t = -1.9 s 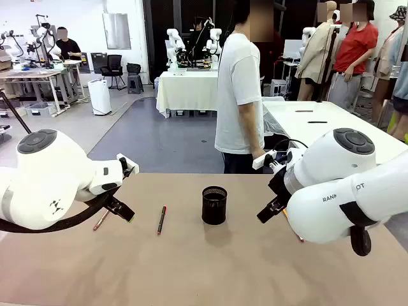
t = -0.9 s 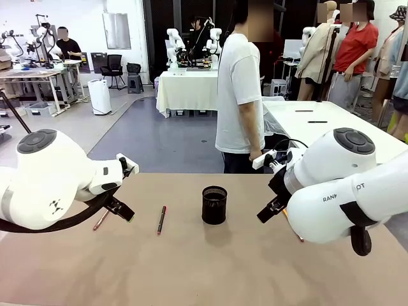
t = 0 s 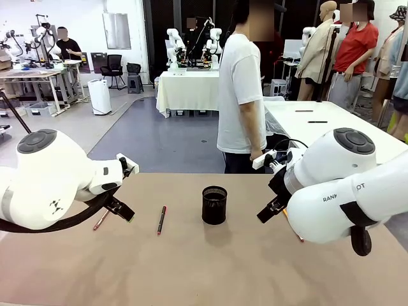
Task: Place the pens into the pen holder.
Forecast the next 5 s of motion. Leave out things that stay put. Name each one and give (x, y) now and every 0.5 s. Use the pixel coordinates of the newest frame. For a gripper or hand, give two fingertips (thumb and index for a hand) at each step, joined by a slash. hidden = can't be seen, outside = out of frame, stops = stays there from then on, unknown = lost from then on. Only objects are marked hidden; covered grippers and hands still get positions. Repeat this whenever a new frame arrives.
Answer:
robot's left gripper: (130, 219)/(110, 206) (133, 228)/(113, 215) (125, 213)/(108, 203) (121, 208)/(104, 198) (123, 209)/(107, 198) (129, 195)/(117, 183) (110, 166)/(106, 151) (102, 149)/(100, 133) (98, 141)/(97, 129) stops
robot's right gripper: (281, 204)/(261, 219) (291, 203)/(272, 221) (301, 204)/(281, 227) (302, 204)/(282, 227) (300, 204)/(278, 224) (281, 189)/(258, 198) (292, 150)/(274, 160) (317, 124)/(303, 133) (319, 124)/(307, 132) (317, 125)/(307, 135) (318, 125)/(307, 136)

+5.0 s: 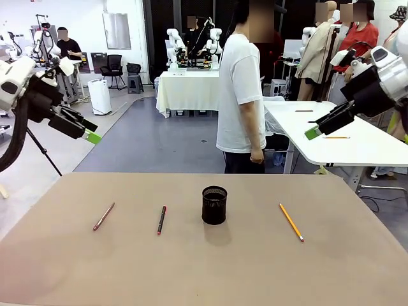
black marker with red cap: (317, 122) (317, 122) (317, 122) (317, 122) (317, 122) (317, 122) (317, 122) (316, 120) (310, 112) (288, 105) (286, 107)
rose-gold pen: (304, 111) (304, 111) (304, 111) (298, 103) (286, 98) (280, 104) (285, 108) (291, 111) (295, 113) (286, 106) (285, 107)
hand on the left: (263, 159)/(261, 163) (258, 160)/(256, 164) (250, 161)/(246, 164) (264, 145)/(261, 149) (281, 118)/(281, 123) (284, 105)/(284, 109) (288, 108)/(288, 112) (292, 111)/(292, 115) (297, 114)/(297, 118) (293, 103)/(293, 108) (291, 103)/(291, 107)
hand on the right: outside (277, 107)/(280, 108) (293, 110)/(297, 110) (296, 103)/(300, 104) (287, 97)/(290, 99) (284, 103)/(288, 106) (300, 110)/(303, 111) (312, 114)/(315, 116) (306, 112)/(310, 113) (289, 103)/(292, 106) (287, 103)/(290, 106)
robot's left gripper: (98, 140)/(96, 128) (98, 140)/(96, 128) (101, 146)/(97, 136) (136, 170)/(119, 159) (149, 185)/(129, 173) (148, 182)/(127, 170) (163, 203)/(138, 195) (179, 214)/(155, 210) (180, 211)/(156, 208) (173, 211)/(149, 209) (170, 213)/(155, 212)

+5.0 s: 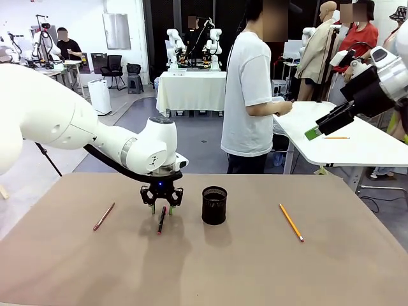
black marker with red cap: (162, 220) (161, 220) (169, 205) (197, 174) (219, 152) (223, 149) (226, 147) (215, 148) (195, 141) (168, 130) (142, 121)
black marker with red cap: (286, 107) hidden (282, 99) (280, 100) (277, 101) (275, 102) (272, 103) (264, 106) (261, 112) (228, 125) (207, 169)
rose-gold pen: (285, 107) hidden (280, 101) (278, 100) (276, 100) (274, 101) (271, 103) (264, 106) (263, 112) (262, 120) (257, 126)
yellow pencil: (336, 138) (336, 138) (314, 123) (291, 110) (276, 102) (274, 103) (272, 104) (266, 108) (264, 113) (262, 121) (256, 127)
hand on the left: (291, 103)/(291, 107) (323, 132)/(325, 136) (312, 119)/(311, 124) (292, 108)/(292, 113) (279, 101)/(279, 106) (278, 100)/(278, 104) (276, 99)/(276, 104) (269, 103)/(270, 107) (264, 110)/(263, 114) (228, 120)/(226, 125) (206, 158)/(204, 163)
hand on the right: (287, 103)/(290, 106) outside (280, 99)/(283, 101) (280, 98)/(282, 101) (278, 98)/(281, 100) (276, 98)/(279, 101) (273, 98)/(276, 101) (267, 102)/(269, 106) (265, 108)/(264, 115) (261, 117)/(259, 124) (255, 123)/(253, 129)
robot's left gripper: (170, 213)/(155, 212) (164, 214)/(160, 214) (170, 204)/(167, 205) (192, 164)/(189, 165) (237, 124)/(234, 125) (235, 131)/(233, 131) (231, 136)/(229, 136) (222, 142)/(220, 142) (205, 137)/(203, 136) (175, 122)/(174, 122) (148, 108)/(147, 108)

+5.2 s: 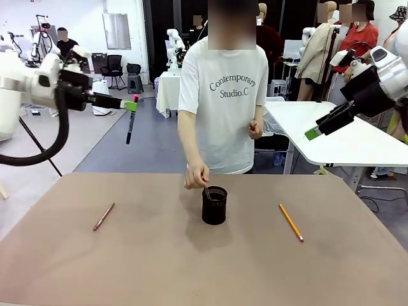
black marker with red cap: (207, 193) (209, 202) (214, 205) stops
rose-gold pen: (254, 127) (247, 131) (226, 135) (201, 170) (209, 196) (211, 201) stops
yellow pencil: (253, 128) (247, 132) (236, 131) (255, 141) (252, 140) (237, 142) (212, 153) (205, 182) (209, 198) stops
hand on the left: (207, 180)/(205, 186) (215, 138)/(207, 146) (224, 132)/(221, 137) (194, 157)/(191, 161) (207, 159)/(200, 166) (222, 139)/(215, 145) (209, 141)/(205, 145) (203, 166)/(198, 171) (196, 171)/(191, 177) (181, 160)/(179, 166) (191, 161)/(192, 166)
hand on the right: (252, 124)/(250, 131) (246, 128)/(243, 134) (236, 127)/(233, 135) (254, 137)/(251, 144) (251, 136)/(247, 144) (237, 136)/(233, 145) (237, 143)/(237, 152) (250, 160)/(253, 165) (258, 169)/(262, 173) (262, 170)/(264, 174) (257, 169)/(258, 173)

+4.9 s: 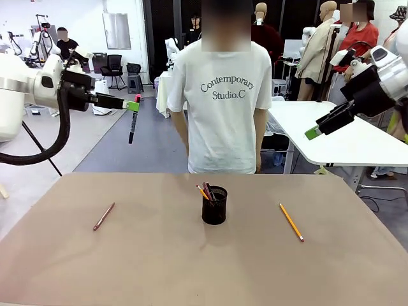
black marker with red cap: (134, 119) (136, 120) (174, 145) (198, 150) (200, 150) (206, 154) (213, 159) (217, 162) (220, 168) (219, 178) (217, 190)
robot's left gripper: (139, 108)/(139, 108) (140, 108)/(140, 108) (179, 135)/(179, 133) (201, 140)/(201, 139) (203, 140)/(203, 139) (209, 145)/(208, 144) (217, 150)/(216, 149) (220, 154)/(219, 152) (223, 158)/(222, 156) (226, 163)/(224, 158) (224, 166)/(220, 155)

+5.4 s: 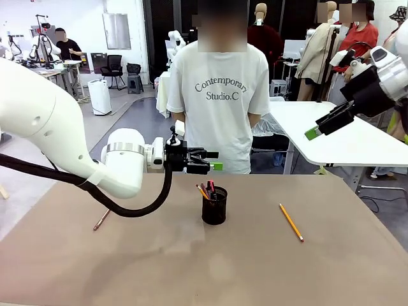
robot's left gripper: (222, 167)/(218, 155) (222, 167)/(218, 155) (214, 165)/(211, 154) (177, 152)/(177, 140) (133, 136)/(136, 122) (109, 141)/(114, 127) (106, 145)/(111, 133) (106, 145)/(111, 133) (105, 149)/(109, 138) (89, 177)/(85, 171) (102, 175)/(87, 167)

